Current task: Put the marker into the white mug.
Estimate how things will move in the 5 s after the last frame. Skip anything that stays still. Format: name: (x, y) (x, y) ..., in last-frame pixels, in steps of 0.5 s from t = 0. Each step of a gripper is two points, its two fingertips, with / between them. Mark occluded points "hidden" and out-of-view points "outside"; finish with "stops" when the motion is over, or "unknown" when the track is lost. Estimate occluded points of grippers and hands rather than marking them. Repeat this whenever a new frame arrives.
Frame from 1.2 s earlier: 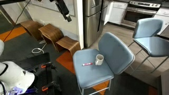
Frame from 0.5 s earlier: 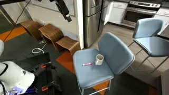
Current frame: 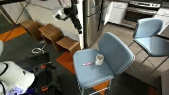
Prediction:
red and white marker: (87, 64) (87, 64) (87, 64) (87, 64) (87, 64) (87, 64) (87, 64) (87, 64) (87, 64) (89, 61) (92, 57)
gripper: (81, 33)/(77, 28) (90, 44)/(86, 38) (90, 52)/(87, 46) (86, 58)/(84, 52) (89, 62)/(87, 55) (92, 64)/(90, 57) (92, 65)/(90, 58) (93, 66)/(91, 60) (92, 65)/(91, 62) (92, 62)/(91, 60) (96, 55)/(96, 54)

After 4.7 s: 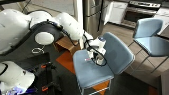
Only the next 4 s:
red and white marker: (90, 59) (93, 56) (97, 57) (100, 56) (101, 56) (102, 55) (103, 56) (102, 58) (101, 59)
gripper: (94, 59)/(93, 57) (98, 55)/(97, 53) (102, 55)/(102, 54) (106, 53)/(105, 52) (108, 51)/(107, 50) (110, 52)/(109, 51) (108, 52)/(107, 51) (109, 54)/(106, 50) (106, 53)/(102, 48)

